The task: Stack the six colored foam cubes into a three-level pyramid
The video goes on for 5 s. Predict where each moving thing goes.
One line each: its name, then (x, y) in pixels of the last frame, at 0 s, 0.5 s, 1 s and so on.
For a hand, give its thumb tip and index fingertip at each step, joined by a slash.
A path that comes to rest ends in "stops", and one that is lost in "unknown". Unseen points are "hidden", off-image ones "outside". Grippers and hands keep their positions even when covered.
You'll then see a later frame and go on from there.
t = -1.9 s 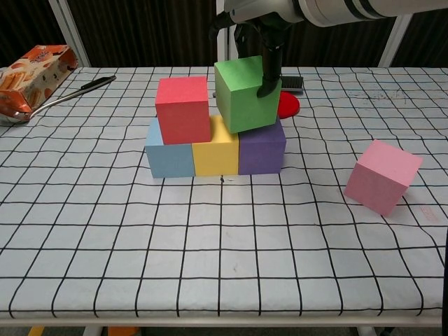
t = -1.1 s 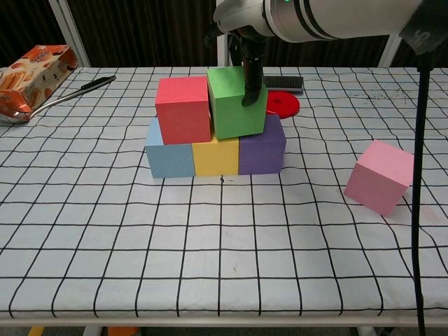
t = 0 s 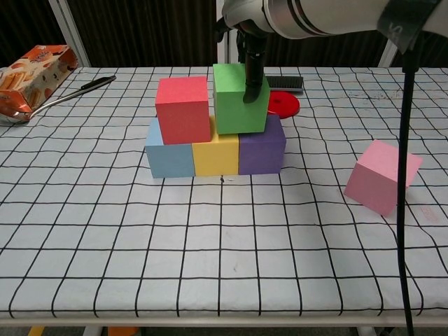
green foam cube: (241, 98) (242, 102) (239, 106) stops
pink foam cube: (382, 177) (382, 177) (382, 177) (382, 177) (382, 177) (382, 177) (382, 177) (382, 177) (382, 177) (382, 177) (386, 164)
five-fingered robot hand: (247, 100)/(242, 76) (247, 104)/(243, 79) (244, 108)/(241, 83) (242, 110)/(239, 85) (242, 111)/(238, 85) (244, 111)/(235, 79) (253, 95)/(233, 32) outside (434, 110)/(365, 55) (430, 163)/(363, 114) (418, 165)/(362, 123)

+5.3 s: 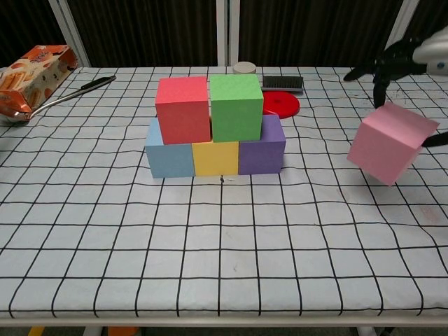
pink foam cube: (391, 144) (367, 29) (264, 36) (231, 36) (209, 35) (202, 40) (205, 48) (205, 51) (205, 57) (202, 60) (197, 61)
five-fingered robot hand: (423, 144)/(378, 107) (396, 20)/(354, 0) (276, 27)/(251, 3) (236, 29)/(225, 6) (211, 27)/(209, 6) (202, 32)/(202, 11) (203, 41)/(204, 20) (202, 44)/(204, 22) (202, 50)/(204, 28) (199, 53)/(201, 32) (193, 54)/(196, 32)

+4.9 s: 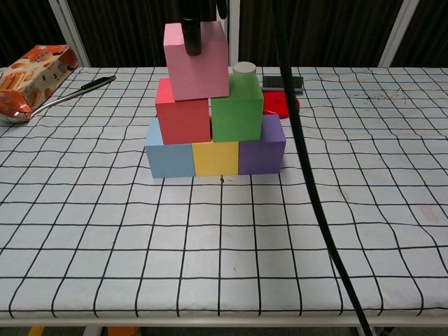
five-fingered robot hand: (193, 54)/(196, 32) (193, 57)/(195, 34) (194, 53)/(197, 31) (191, 55)/(194, 33) (190, 57)/(193, 34) (194, 60)/(195, 31) (197, 59)/(196, 20) outside outside outside outside

